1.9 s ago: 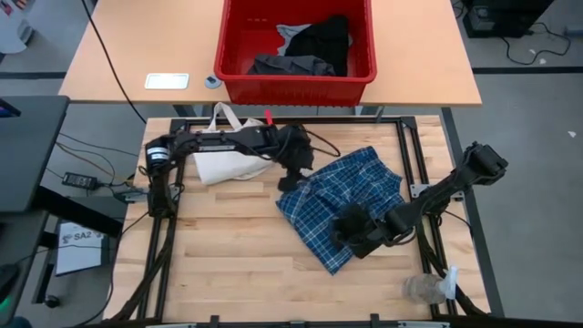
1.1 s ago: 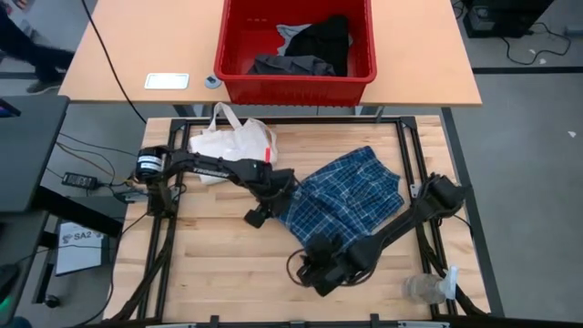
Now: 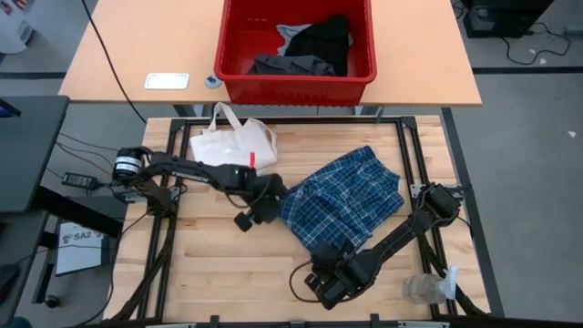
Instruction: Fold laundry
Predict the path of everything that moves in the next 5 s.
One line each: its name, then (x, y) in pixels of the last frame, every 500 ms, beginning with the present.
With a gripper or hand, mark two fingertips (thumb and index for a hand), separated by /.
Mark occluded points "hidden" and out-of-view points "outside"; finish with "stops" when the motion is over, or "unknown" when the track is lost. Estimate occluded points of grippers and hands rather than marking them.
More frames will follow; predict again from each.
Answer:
blue plaid shorts: (341, 206) (342, 204) (338, 214) (334, 225) (332, 228) (333, 229) (333, 229) (332, 231) (326, 234) (329, 217) (334, 194)
robot's left gripper: (276, 216)/(269, 222) (288, 220)/(281, 227) (285, 220)/(281, 224) (273, 253)/(268, 258) (277, 254)/(270, 261) (280, 251)/(267, 261) (278, 251)/(270, 258) (270, 257)/(269, 258) (282, 261)/(281, 262) (296, 216)/(296, 217) (305, 183)/(305, 184)
robot's right gripper: (312, 259)/(319, 252) (309, 241)/(318, 237) (310, 247)/(316, 246) (308, 283)/(312, 281) (318, 311)/(321, 302) (324, 313)/(330, 296) (327, 307)/(332, 297) (331, 296)/(332, 295) (344, 285)/(345, 285) (362, 249)/(362, 249) (375, 210)/(376, 210)

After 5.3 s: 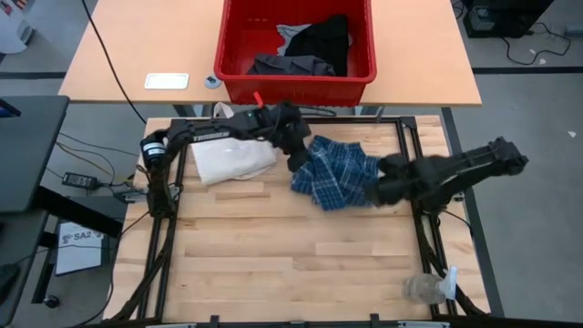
blue plaid shorts: (338, 174) (333, 157) (329, 153) (331, 156) (332, 159) (332, 159) (332, 159) (345, 164) stops
robot's left gripper: (313, 157)/(313, 158) (309, 128)/(309, 128) (303, 122)/(304, 123) (295, 125)/(302, 132) (304, 120)/(307, 129) (313, 142)/(314, 153) (312, 142)/(314, 153) (312, 142)/(314, 154) (325, 140)/(326, 155) (325, 149)/(326, 163) (312, 139)/(314, 152)
robot's right gripper: (385, 186)/(385, 186) (377, 148)/(378, 148) (368, 141)/(368, 141) (371, 148)/(380, 148) (341, 141)/(351, 139) (334, 159)/(341, 159) (343, 163)/(343, 163) (382, 146)/(382, 146) (381, 158)/(383, 157) (361, 136)/(370, 134) (343, 148)/(343, 148)

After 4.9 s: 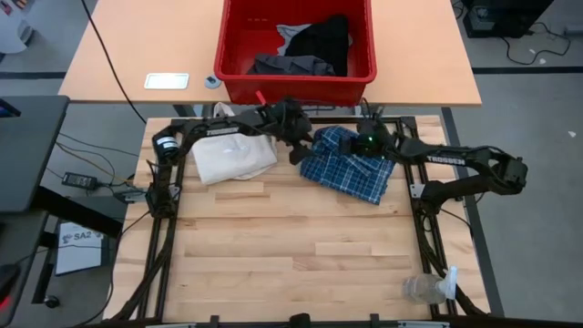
blue plaid shorts: (348, 165) (348, 166) (363, 157) stops
dark gray shorts: (291, 68) (291, 68) (291, 68) (291, 68) (291, 68) (291, 68) (291, 68) (291, 70) (291, 71) (289, 75) (285, 84)
red plastic bin: (296, 46) (296, 46) (296, 46) (296, 46) (296, 46) (296, 46) (296, 46) (296, 47) (295, 48) (293, 52) (289, 60)
hand on the left: outside outside outside outside (260, 309)/(243, 293) (235, 284)/(218, 269) (211, 259)/(193, 245) (203, 256)/(184, 242) (198, 258)/(180, 245) (192, 263)/(174, 250) (183, 270)/(164, 258)
hand on the right: outside outside outside outside outside outside (412, 262)/(432, 252) (412, 263)/(432, 253) (412, 264)/(432, 254) (412, 268)/(431, 258) (409, 275)/(429, 264)
robot's left gripper: (313, 141)/(315, 155) (311, 138)/(314, 151) (309, 134)/(313, 147) (299, 97)/(307, 106) (271, 49)/(282, 54) (264, 51)/(273, 56) (233, 32)/(245, 33) (233, 46)/(241, 45) (231, 43)/(238, 42) (215, 55)/(227, 54) (203, 76)/(215, 76)
robot's right gripper: (342, 142)/(342, 142) (346, 160)/(346, 160) (363, 152)/(363, 152) (359, 131)/(363, 134) (347, 92)/(353, 91) (341, 44)/(349, 42) (376, 44)/(385, 47) (363, 55)/(372, 58) (365, 59)/(369, 61) (363, 61)/(367, 62) (354, 68)/(357, 69)

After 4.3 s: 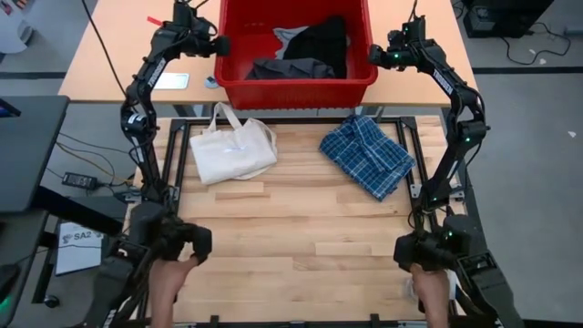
dark gray shorts: (291, 72) (286, 80) (282, 89) (280, 94) (280, 94) (280, 94) (280, 94) (277, 92) (264, 74) (259, 92) (261, 141)
red plastic bin: (295, 49) (291, 57) (287, 65) (284, 69) stops
hand on the left: (196, 260)/(178, 246) (187, 267)/(168, 255) (178, 275)/(159, 264) (195, 274)/(177, 263) (239, 263)/(224, 252) (236, 269)/(224, 256) (234, 274)/(224, 261) (230, 270)/(220, 259) (215, 281)/(199, 266) outside outside
hand on the right: (413, 265)/(432, 255) (410, 272)/(430, 262) (407, 279)/(428, 268) (403, 281)/(425, 271) (400, 277)/(423, 268) (402, 277)/(424, 267) (403, 277)/(425, 267) (405, 280)/(426, 270) (409, 293)/(429, 281) outside outside
robot's left gripper: (219, 50)/(228, 50) (206, 71)/(218, 71) (208, 79)/(217, 80) (205, 24)/(214, 27) (262, 48)/(268, 54) (251, 79)/(257, 83) (253, 89)/(258, 96) (253, 91)/(254, 91) (258, 30)/(258, 30) (254, 6)/(254, 6) (255, 40)/(255, 40)
robot's right gripper: (365, 60)/(369, 61) (357, 65)/(360, 65) (353, 73)/(356, 73) (357, 60)/(368, 62) (354, 49)/(365, 50) (355, 49)/(366, 50) (355, 49)/(366, 51) (357, 51)/(365, 53) (357, 48)/(362, 49) (339, 59)/(343, 56) (335, 85)/(336, 80)

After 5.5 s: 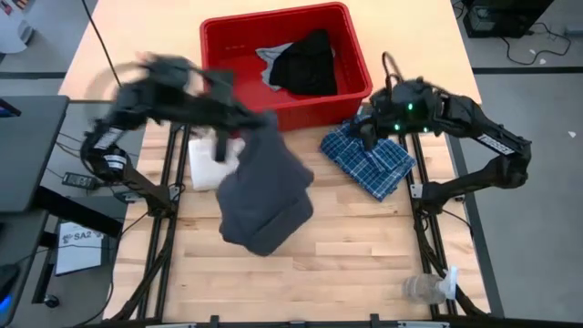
dark gray shorts: (264, 190) (294, 219) (324, 249) (326, 247) (322, 238) (321, 236) (321, 236) (320, 235) (319, 232) (298, 228) (280, 217)
robot's left gripper: (269, 121)/(269, 122) (307, 198)/(307, 198) (307, 187)/(307, 187) (290, 162)/(296, 169) (303, 240)/(300, 254) (320, 284)/(310, 306) (323, 274)/(318, 300) (324, 278)/(322, 291) (328, 263)/(328, 264) (299, 209)/(299, 210) (275, 181)/(275, 182)
robot's right gripper: (345, 132)/(350, 127) (364, 178)/(369, 171) (370, 194)/(373, 183) (350, 224)/(349, 211) (346, 238)/(348, 226) (352, 248)/(356, 236) (356, 254)/(360, 243) (357, 253)/(361, 242) (356, 251)/(361, 240) (350, 227)/(355, 216) (331, 218)/(338, 200)

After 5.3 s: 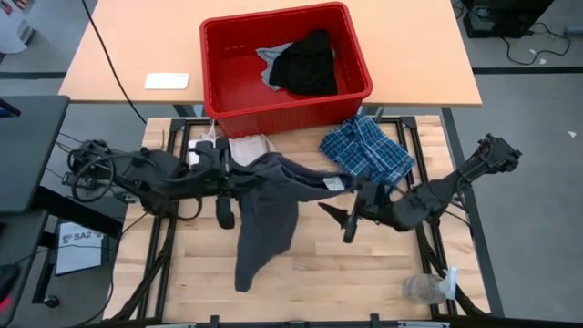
dark gray shorts: (276, 208) (270, 222) (264, 220) (286, 204) (302, 183) (300, 192) (298, 232) (298, 227) (300, 223) (301, 219) (302, 217)
robot's left gripper: (268, 174)/(268, 175) (257, 183)/(257, 184) (256, 181)/(256, 182) (260, 187)/(260, 188) (270, 135)/(271, 136) (275, 236)/(275, 237) (276, 273)/(277, 274) (265, 209)/(265, 210) (259, 200)/(263, 202) (255, 199)/(264, 204) (286, 218)/(291, 224)
robot's right gripper: (318, 202)/(326, 181) (323, 198)/(329, 176) (318, 212)/(316, 187) (336, 178)/(336, 177) (344, 132)/(344, 131) (340, 229)/(340, 227) (329, 269)/(329, 268) (319, 200)/(319, 199) (322, 198)/(322, 197) (318, 190)/(324, 185) (311, 202)/(316, 197)

